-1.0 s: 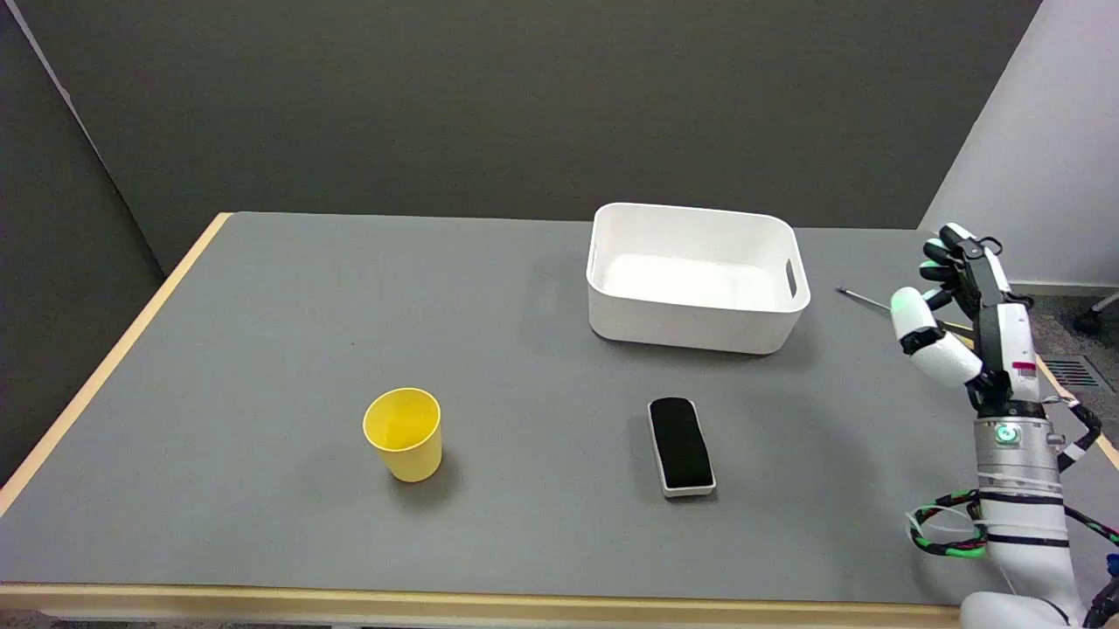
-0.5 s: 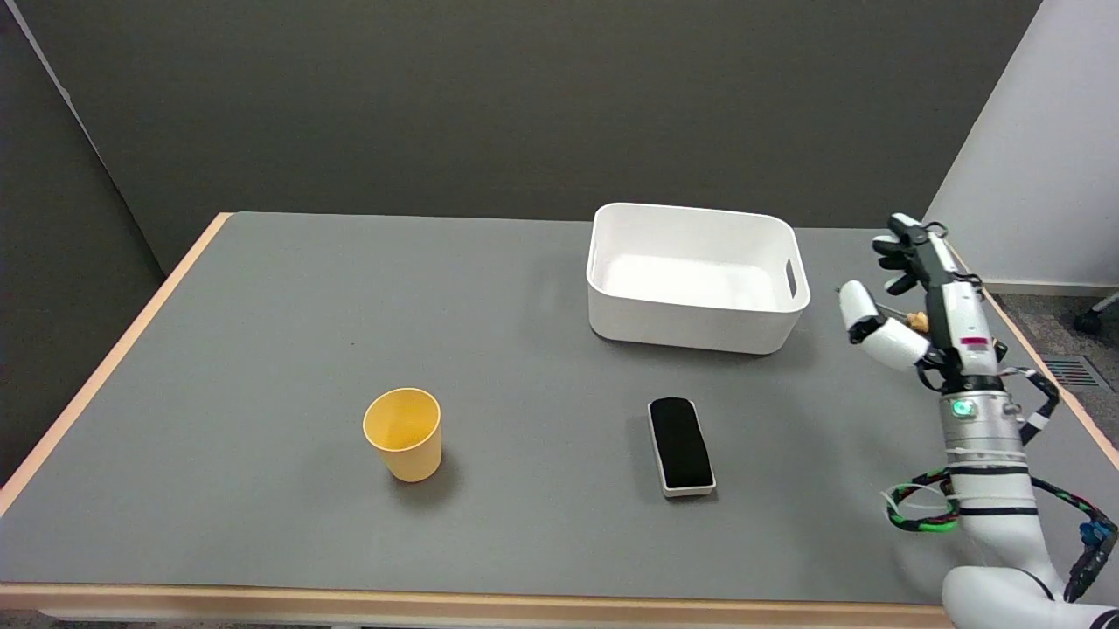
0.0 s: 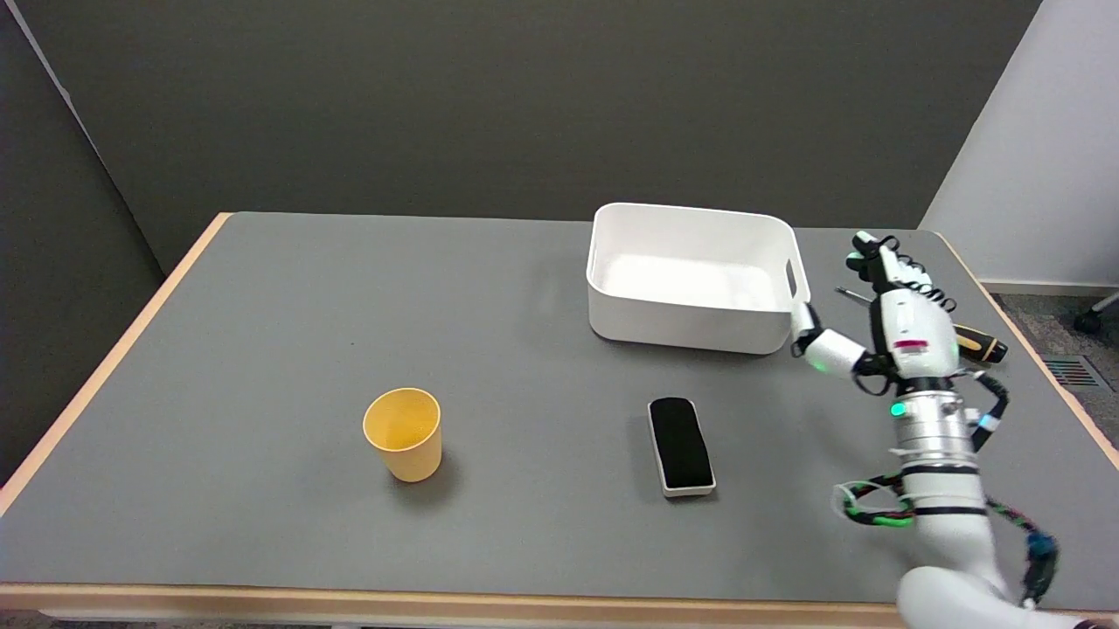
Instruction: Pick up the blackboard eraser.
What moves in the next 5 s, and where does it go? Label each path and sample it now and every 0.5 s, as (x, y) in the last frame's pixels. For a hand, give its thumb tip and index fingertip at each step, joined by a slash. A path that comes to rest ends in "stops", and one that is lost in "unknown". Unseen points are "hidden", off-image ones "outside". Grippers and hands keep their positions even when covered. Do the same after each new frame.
black and white blackboard eraser: (680, 446) (680, 446) (680, 446) (680, 446) (680, 446) (680, 445) (680, 444) (678, 443) (669, 440) (668, 428) (668, 379)
white five-fingered robot hand: (801, 306)/(857, 239) (719, 326)/(788, 251) (636, 346)/(719, 262) (625, 397)/(703, 310) (622, 428)/(697, 346) (622, 438)/(695, 360) (621, 444)/(693, 369) (625, 451)/(690, 373) (635, 453)/(680, 372) (639, 435)/(665, 367) (640, 388)/(661, 320)

